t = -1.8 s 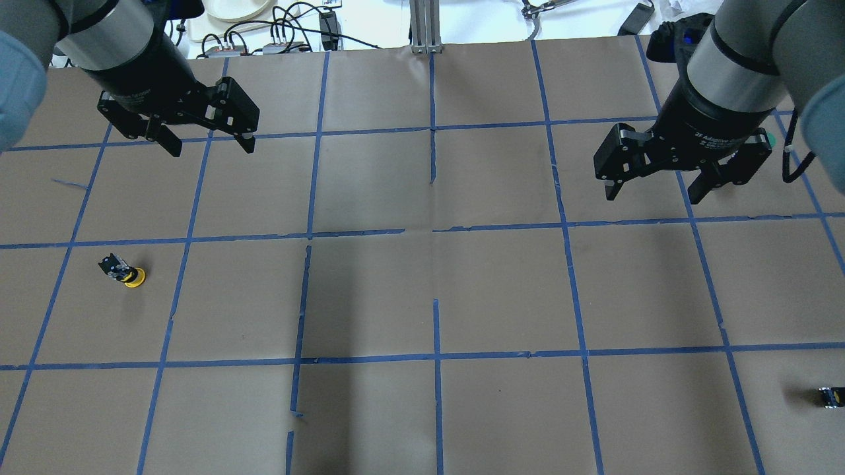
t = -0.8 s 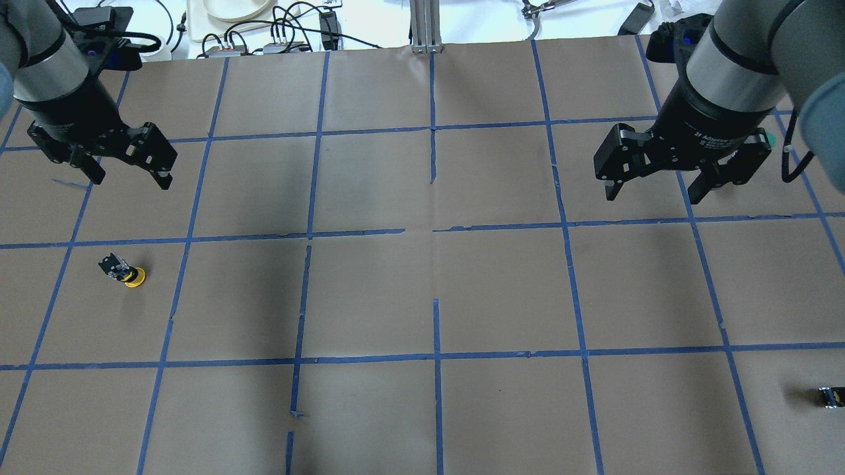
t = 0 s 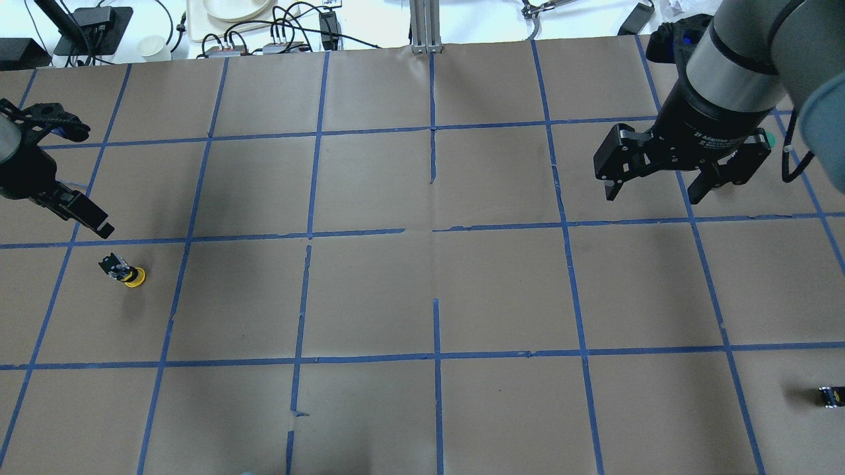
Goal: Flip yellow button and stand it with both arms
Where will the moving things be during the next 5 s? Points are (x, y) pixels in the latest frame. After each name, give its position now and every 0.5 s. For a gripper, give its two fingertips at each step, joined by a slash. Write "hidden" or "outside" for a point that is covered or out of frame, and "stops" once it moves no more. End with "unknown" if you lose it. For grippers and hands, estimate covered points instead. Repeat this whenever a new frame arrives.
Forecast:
yellow push button: (123, 272) (123, 272) (123, 272) (123, 272) (122, 271) (122, 270) (164, 243) (261, 192) (359, 135) (434, 79) (464, 48)
robot's left gripper: (70, 217)/(106, 235) (86, 239)/(113, 264) (98, 246)/(122, 272) (103, 248)/(125, 274) (105, 250)/(125, 273) (110, 255)/(120, 267) (118, 225)/(128, 238) (207, 170)/(220, 178) (346, 130)/(361, 127) (417, 71)/(427, 49) (441, 50)/(449, 23)
robot's right gripper: (612, 194)/(687, 198) (612, 194)/(688, 198) (612, 194)/(688, 198) (612, 194)/(688, 199) (612, 194)/(688, 198) (612, 194)/(687, 198) (610, 194)/(685, 201) (615, 191)/(688, 205) (578, 148)/(635, 190) (556, 59)/(582, 133) outside/(559, 86)

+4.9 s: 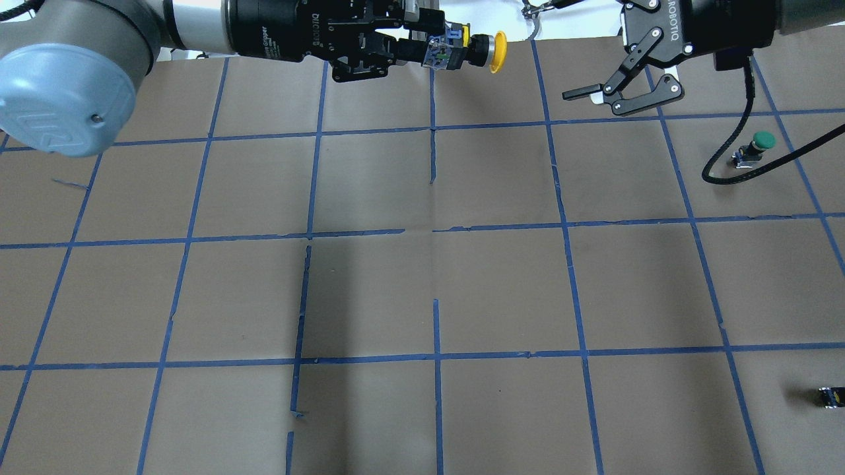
yellow push button: (463, 49) (466, 44) (468, 39) (468, 37) (468, 36) (485, 32) (517, 25) (550, 23) (607, 115) (697, 190) (774, 202)
robot's left gripper: (438, 54)/(447, 27) (443, 45)/(451, 17) (444, 43)/(451, 15) (444, 44)/(451, 16) (443, 45)/(451, 16) (443, 46)/(451, 16) (427, 61)/outside (398, 87)/(428, 33) (344, 124)/(391, 98) (286, 137)/(344, 135) (248, 135)/(309, 140)
robot's right gripper: (553, 8)/(563, 94) outside/(541, 86) (510, 2)/(519, 93) (496, 5)/(507, 95) (485, 20)/(491, 72) (483, 19)/(487, 60) (494, 11)/(497, 51) (566, 8)/(568, 46) (617, 101)/(632, 125) (700, 179)/(724, 194) (772, 190)/(798, 203)

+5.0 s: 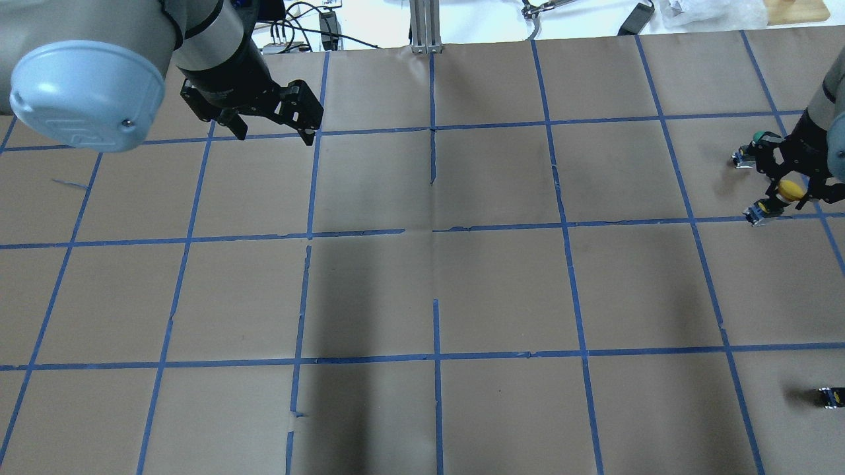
yellow push button: (775, 202) (787, 222) (785, 239) (791, 246) (790, 250) (786, 253) (781, 257) stops
robot's left gripper: (248, 135)/(309, 140) (232, 136)/(293, 140) (224, 140)/(286, 143) (217, 142)/(279, 146) (214, 142)/(277, 147) (214, 143)/(277, 147) (214, 142)/(277, 146) (212, 141)/(276, 145) (210, 137)/(274, 141) stops
robot's right gripper: (773, 190)/(799, 203) (792, 206)/(817, 217) (789, 226)/(813, 238) (795, 233)/(819, 244) (791, 236)/(816, 248) (788, 237)/(817, 250) (780, 227)/(836, 252) (798, 200)/outside (764, 164)/(836, 185) (654, 131)/(725, 149) (589, 185)/(664, 192)

